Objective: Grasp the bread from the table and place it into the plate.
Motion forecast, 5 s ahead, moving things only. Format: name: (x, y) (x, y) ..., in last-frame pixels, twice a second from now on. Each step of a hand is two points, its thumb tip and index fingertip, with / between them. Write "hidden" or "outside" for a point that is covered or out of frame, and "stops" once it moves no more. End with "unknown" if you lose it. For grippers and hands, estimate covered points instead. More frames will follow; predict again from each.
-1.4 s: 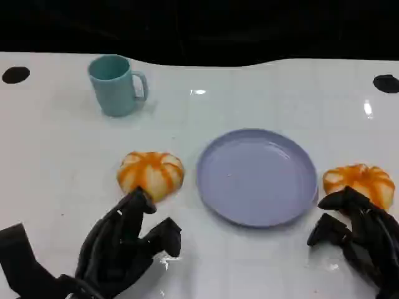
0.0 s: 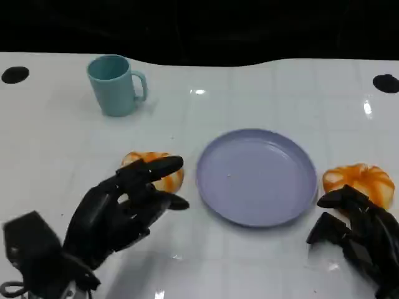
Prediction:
orange striped bread: (151, 176) (151, 176) (151, 176) (151, 176) (151, 176) (152, 172) (156, 154) (169, 139) (216, 132) (237, 143) (251, 159)
left robot hand: (187, 205)/(181, 161) (176, 208)/(181, 152) (167, 211)/(178, 146) (163, 203)/(175, 138) (153, 200)/(166, 150) (151, 194)/(163, 153) (159, 180)/(165, 138) (174, 167)/(177, 125) (217, 161)/(224, 116) (235, 169)/(247, 129) (246, 181)/(264, 147)

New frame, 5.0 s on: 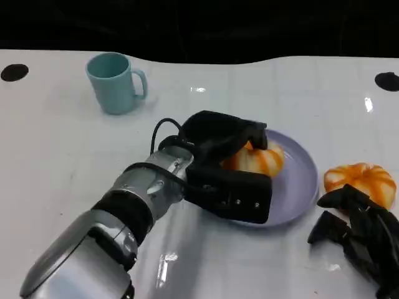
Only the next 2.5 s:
orange striped bread: (251, 159) (247, 168) (243, 177) stops
left robot hand: (246, 181)/(264, 147) (241, 175)/(262, 132) (235, 169)/(260, 117) (210, 175)/(226, 120) (206, 173)/(178, 133) (178, 241)/(155, 199)

